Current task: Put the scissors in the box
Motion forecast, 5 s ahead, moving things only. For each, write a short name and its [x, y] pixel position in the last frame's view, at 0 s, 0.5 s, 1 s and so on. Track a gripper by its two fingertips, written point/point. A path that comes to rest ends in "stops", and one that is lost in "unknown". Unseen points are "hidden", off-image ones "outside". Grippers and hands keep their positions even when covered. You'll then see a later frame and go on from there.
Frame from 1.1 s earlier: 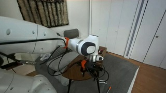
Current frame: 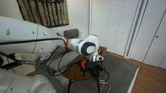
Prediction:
red-handled scissors: hidden hidden hidden [92, 67] [92, 67] [92, 67] [92, 67] [92, 67] [91, 67] [93, 61] [95, 53]
gripper: [94, 80]/[84, 77] [94, 80]/[84, 77] [95, 79]/[85, 75] [92, 69]/[85, 65] [92, 68]/[86, 63] [91, 67]/[87, 62] [89, 70]/[86, 64] [90, 69]/[88, 66] [89, 68]/[88, 67] [90, 66]/[89, 66] [90, 58]/[89, 57]

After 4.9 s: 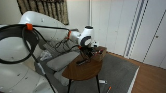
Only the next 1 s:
red-handled scissors: [95, 53] [94, 52] [94, 49]
gripper: [90, 58]/[90, 57] [92, 54]/[92, 53] [93, 50]/[92, 49]

